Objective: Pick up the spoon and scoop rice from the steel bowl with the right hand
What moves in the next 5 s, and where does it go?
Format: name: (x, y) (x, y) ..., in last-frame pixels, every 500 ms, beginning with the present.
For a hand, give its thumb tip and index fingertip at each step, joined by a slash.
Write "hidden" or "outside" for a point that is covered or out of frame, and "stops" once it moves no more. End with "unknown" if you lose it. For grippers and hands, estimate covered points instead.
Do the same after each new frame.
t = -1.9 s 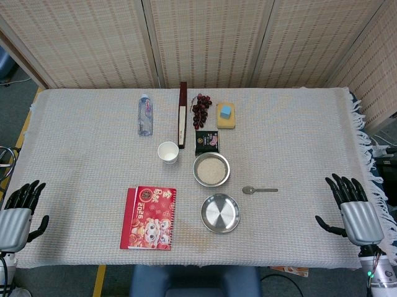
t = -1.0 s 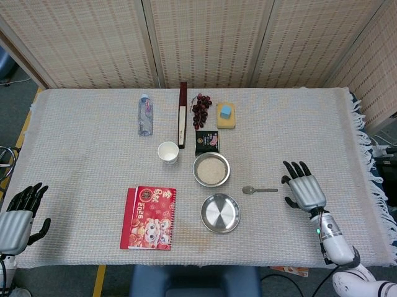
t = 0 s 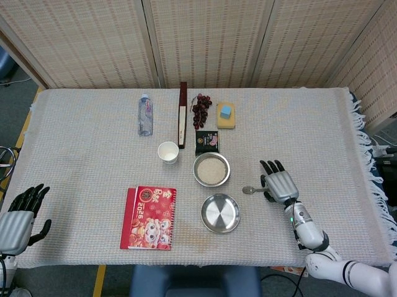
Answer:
metal spoon: (260, 190) (260, 190) (260, 190) (260, 190) (260, 190) (260, 189) (259, 188) (261, 187) (264, 178) (252, 162) (233, 160)
right robot hand: (265, 192)/(263, 186) (262, 192)/(260, 187) (261, 192)/(259, 187) (260, 192)/(259, 188) (260, 192)/(259, 188) (260, 191)/(259, 186) (260, 191)/(259, 186) (262, 190)/(261, 185) (265, 180)/(263, 175) (253, 166)/(251, 160) (232, 163)/(229, 158)

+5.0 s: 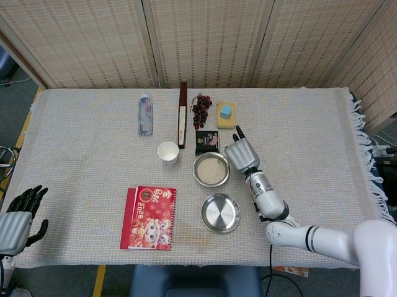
metal spoon: (233, 160) (226, 165) (220, 171) (223, 170) (226, 168) (216, 160) (200, 151) (185, 148) (184, 147) (182, 145) (187, 153)
right robot hand: (232, 163)/(229, 158) (223, 180)/(221, 164) (220, 183)/(218, 168) (223, 175)/(222, 168) (226, 171)/(225, 166) (216, 163)/(216, 157) (200, 155)/(199, 149) (185, 152)/(184, 145) (184, 152)/(181, 145) (181, 149)/(179, 143) (186, 156)/(183, 150)

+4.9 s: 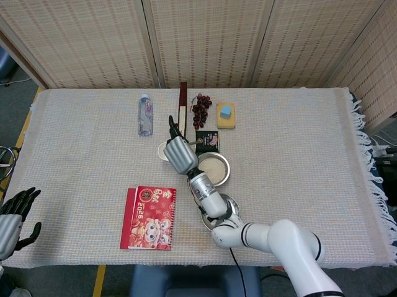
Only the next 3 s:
metal spoon: (184, 146) (202, 179) (218, 203) (220, 212) stops
right robot hand: (182, 149)/(179, 144) (203, 183)/(199, 177) (219, 206)/(216, 200) (219, 215)/(215, 209) (233, 205)/(225, 189) (263, 201)/(254, 174) (335, 215)/(341, 180)

